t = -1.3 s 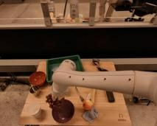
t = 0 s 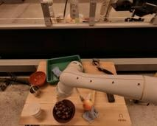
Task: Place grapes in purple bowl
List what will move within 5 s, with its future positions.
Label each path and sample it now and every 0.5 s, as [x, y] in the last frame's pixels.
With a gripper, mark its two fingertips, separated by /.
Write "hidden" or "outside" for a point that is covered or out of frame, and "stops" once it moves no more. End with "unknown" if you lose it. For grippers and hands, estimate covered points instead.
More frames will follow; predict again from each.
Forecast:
robot gripper: [58, 101]/[62, 100] [55, 101]/[65, 99] [52, 101]/[67, 99] stops

